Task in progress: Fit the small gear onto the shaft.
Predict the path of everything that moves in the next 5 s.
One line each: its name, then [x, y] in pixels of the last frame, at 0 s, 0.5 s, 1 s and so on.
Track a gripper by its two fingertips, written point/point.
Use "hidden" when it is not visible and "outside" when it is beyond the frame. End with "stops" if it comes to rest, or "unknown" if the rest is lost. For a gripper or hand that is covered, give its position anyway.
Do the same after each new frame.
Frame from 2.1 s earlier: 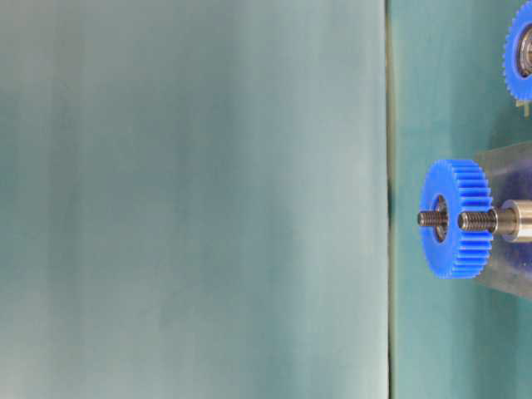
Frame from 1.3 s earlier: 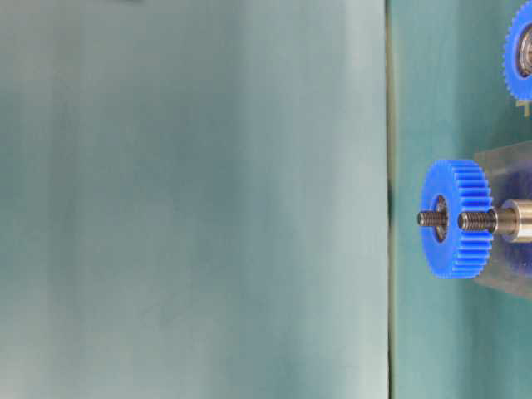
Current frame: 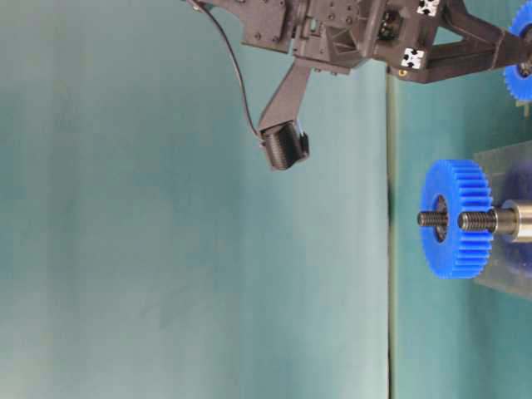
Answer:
small blue gear: [523, 51] [508, 91] [483, 160] [465, 219] [472, 219] [478, 220] [481, 220] [482, 220] [486, 221] stops
robot's right gripper: outside/[501, 48] outside/[520, 44] [383, 187]/[379, 178] [449, 222]/[439, 212] [459, 226]/[446, 216] [463, 241]/[439, 220] [429, 260]/[420, 250] [459, 204]/[459, 204] [418, 202]/[418, 202] [457, 224]/[457, 224] [506, 151]/[506, 151]

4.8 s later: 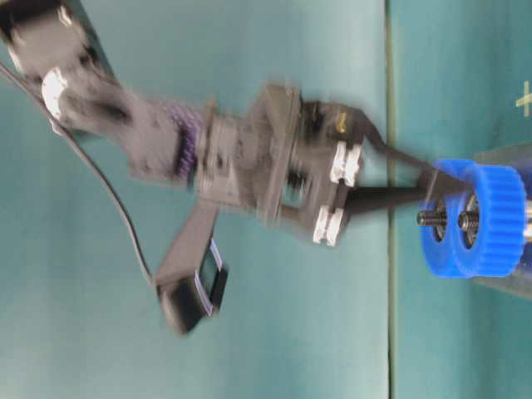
robot's right gripper: [478, 165]/[478, 165] [410, 218]/[410, 218] [476, 197]/[476, 197] [460, 284]/[460, 284] [468, 284]/[468, 284] [440, 251]/[440, 251] [466, 226]/[466, 226] [339, 142]/[339, 142] [344, 54]/[344, 54] [391, 47]/[391, 47] [400, 43]/[400, 43]

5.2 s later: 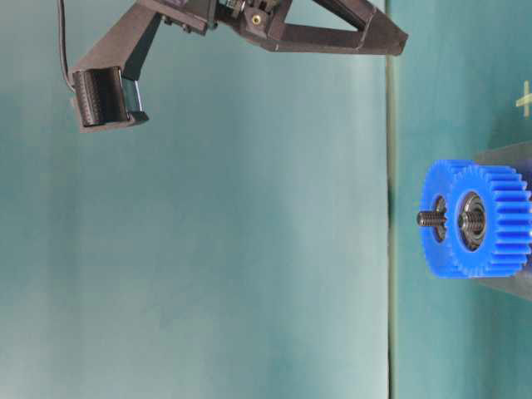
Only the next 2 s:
robot's right gripper: [402, 42]/[402, 42] [399, 49]/[399, 49] [396, 83]/[396, 83] [409, 83]/[409, 83] [393, 104]/[393, 104]

